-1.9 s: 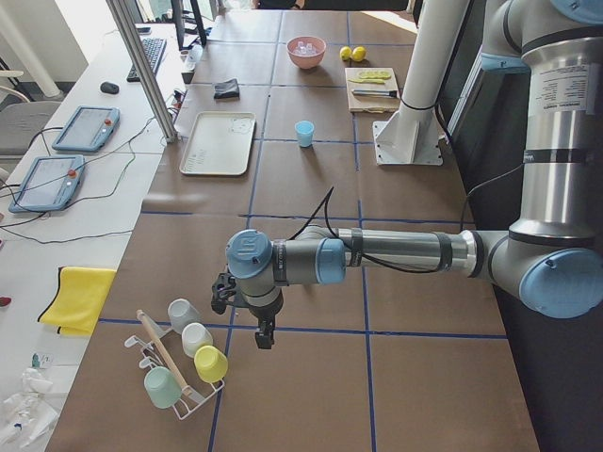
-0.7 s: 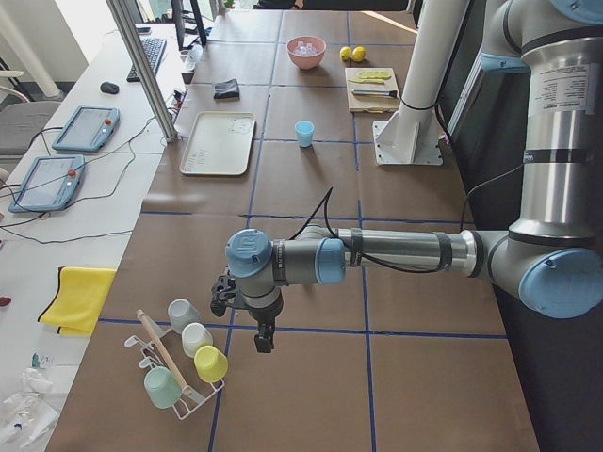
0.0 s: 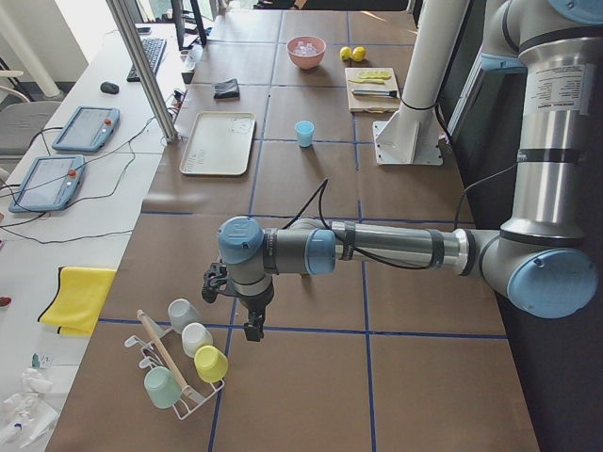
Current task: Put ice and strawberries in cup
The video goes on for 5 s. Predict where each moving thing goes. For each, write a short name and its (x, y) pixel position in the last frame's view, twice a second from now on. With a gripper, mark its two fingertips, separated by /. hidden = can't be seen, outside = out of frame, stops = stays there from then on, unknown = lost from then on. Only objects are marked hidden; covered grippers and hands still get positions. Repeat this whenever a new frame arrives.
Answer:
robot's right gripper: outside (295, 6)/outside (298, 18)/(295, 10) (300, 28)/(296, 22) (299, 39)/(294, 34) (299, 41)/(294, 36) (299, 43)/(295, 38) (301, 45)/(297, 41) stops

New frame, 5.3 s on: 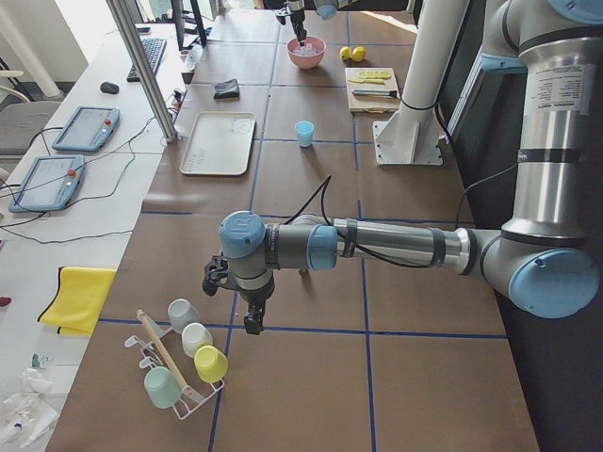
clear ice cube: (302, 48) (297, 41) (292, 34) (291, 48) (295, 78) (299, 98) (303, 117) hidden hidden hidden hidden
robot's right gripper: (302, 44)/(300, 43) (301, 32)/(299, 31) (294, 24)/(293, 22) (290, 44)/(289, 43) (295, 89)/(294, 87) (301, 113)/(301, 110) (302, 119)/(302, 117) (303, 121)/(302, 115) (302, 116)/(300, 107) (301, 85)/(300, 76) (300, 59)/(297, 49)

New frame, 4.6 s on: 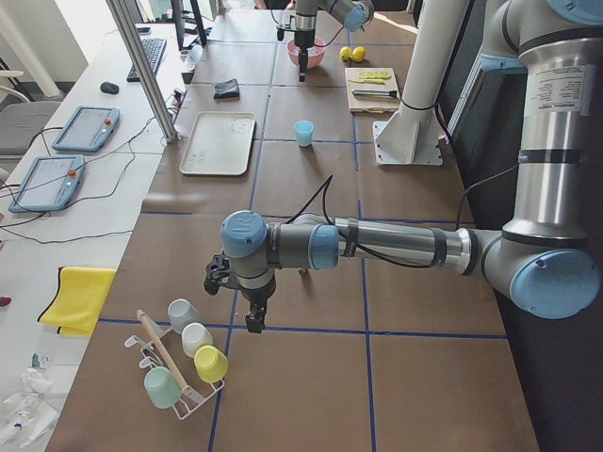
robot's right gripper: (300, 80)/(300, 71) (300, 56)/(297, 46) (308, 37)/(302, 27) (313, 33)/(305, 24) (311, 40)/(304, 30) (312, 44)/(305, 35) (312, 47)/(305, 39) (312, 48)/(306, 41) stops

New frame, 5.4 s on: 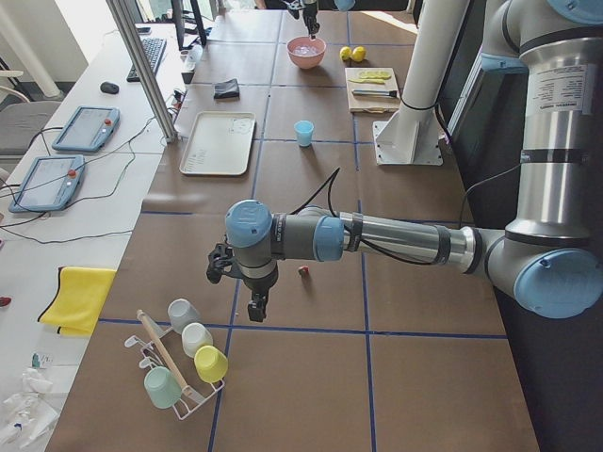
clear ice cube: (313, 39) (308, 50) (304, 61) (301, 76) (305, 106) hidden hidden hidden hidden hidden hidden
robot's left gripper: (263, 315)/(271, 282) (263, 315)/(271, 282) (263, 315)/(271, 282) (263, 316)/(271, 282) (263, 316)/(271, 283) (263, 316)/(271, 283) (263, 316)/(271, 283) (264, 303)/(270, 271) (264, 298)/(270, 267) stops
robot's right gripper: (312, 37)/(311, 35) (311, 28)/(309, 26) (298, 41)/(296, 39) (301, 76)/(300, 74) (304, 107)/(303, 104) (301, 119)/(300, 116) (302, 119)/(300, 109) (298, 84)/(295, 73) (296, 53)/(289, 42) (300, 36)/(291, 27) (300, 41)/(291, 33)

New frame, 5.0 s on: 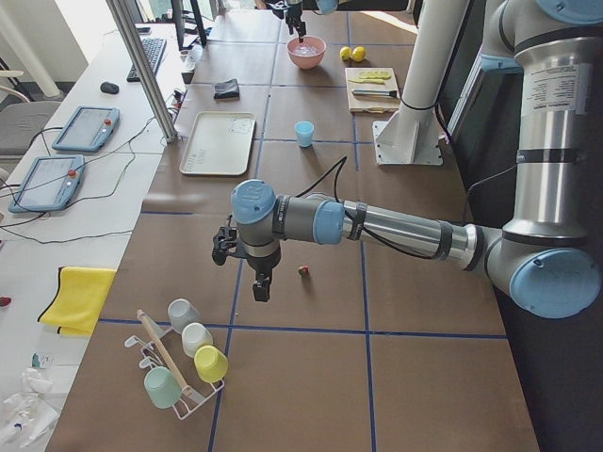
clear ice cube: (307, 53) (307, 53) (307, 53) (307, 53) (307, 53) (307, 53) (307, 50) (306, 46) (305, 41) (304, 36) (301, 44)
robot's left gripper: (266, 297)/(272, 266) (267, 297)/(273, 265) (267, 297)/(273, 265) (267, 297)/(273, 265) (266, 297)/(272, 265) (266, 296)/(272, 265) (266, 295)/(272, 264) (266, 295)/(272, 263) (267, 287)/(273, 257) (283, 263)/(285, 236) (294, 261)/(293, 237)
robot's right gripper: (300, 41)/(291, 33) (303, 48)/(295, 41) (306, 51)/(299, 45) (308, 51)/(302, 45) (307, 52)/(302, 47) (307, 52)/(302, 47) (306, 51)/(303, 49) (305, 50)/(303, 48) (306, 39)/(304, 37) (303, 34)/(301, 32) (299, 39)/(298, 38)

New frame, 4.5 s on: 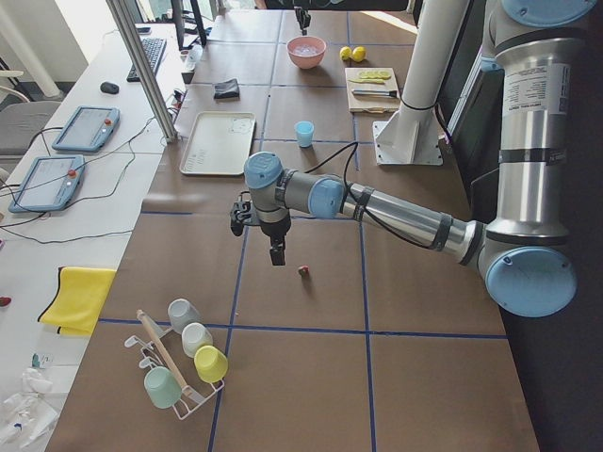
clear ice cube: (304, 35) (302, 43) (305, 63) (309, 89) (305, 114) hidden hidden hidden hidden hidden hidden
robot's left gripper: (282, 264)/(283, 237) (294, 261)/(293, 236) (296, 261)/(295, 237) (294, 261)/(294, 238) (294, 261)/(293, 238) (294, 261)/(293, 238) (294, 261)/(293, 237) (294, 261)/(293, 237) (296, 266)/(296, 243) (295, 273)/(294, 250) (302, 277)/(300, 254)
robot's right gripper: (304, 34)/(302, 32) (299, 38)/(298, 36) (305, 62)/(304, 61) (309, 88)/(308, 86) (304, 114)/(303, 111) (302, 122)/(301, 120) (302, 123)/(302, 120) (301, 122)/(301, 113) (296, 95)/(295, 85) (291, 69)/(288, 60) (286, 55)/(282, 45)

